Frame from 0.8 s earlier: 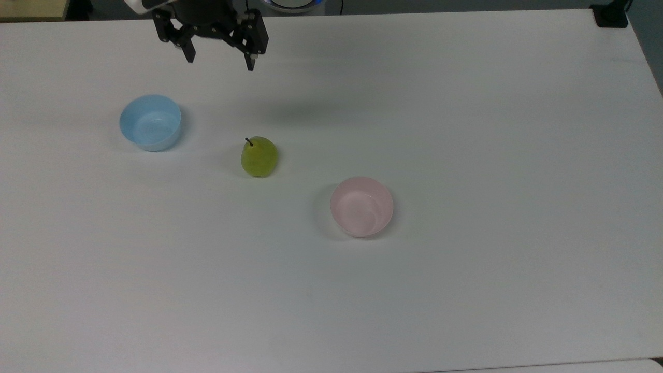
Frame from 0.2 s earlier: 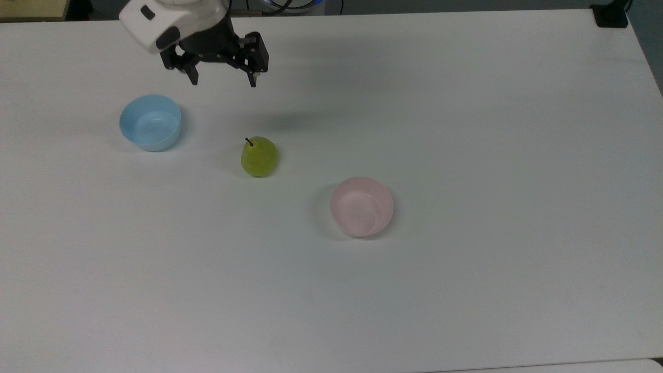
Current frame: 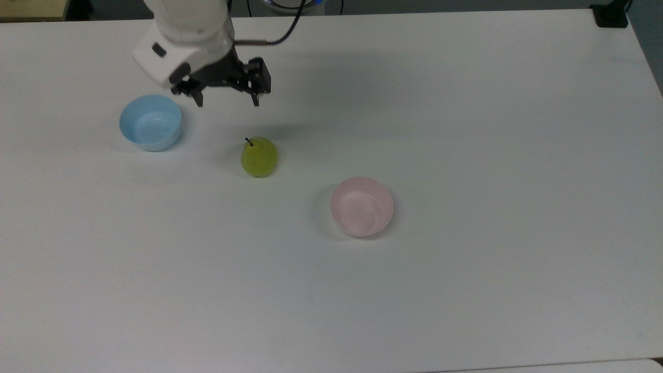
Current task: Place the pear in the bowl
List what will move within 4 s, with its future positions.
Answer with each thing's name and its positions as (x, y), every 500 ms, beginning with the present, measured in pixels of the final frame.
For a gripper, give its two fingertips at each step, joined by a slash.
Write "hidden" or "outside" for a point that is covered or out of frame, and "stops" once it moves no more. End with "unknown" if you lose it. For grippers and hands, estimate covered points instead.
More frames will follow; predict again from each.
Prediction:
green pear: (259, 156) (259, 156) (261, 156) (261, 153) (287, 161) (343, 187) (354, 199) (356, 205) (355, 204)
gripper: (204, 104)/(255, 103) (234, 155)/(280, 151) (246, 165)/(283, 161) (238, 161)/(267, 159) (273, 164)/(305, 165) (334, 193)/(365, 196) (336, 199)/(369, 202) (327, 184)/(377, 189) (252, 90)/(305, 95)

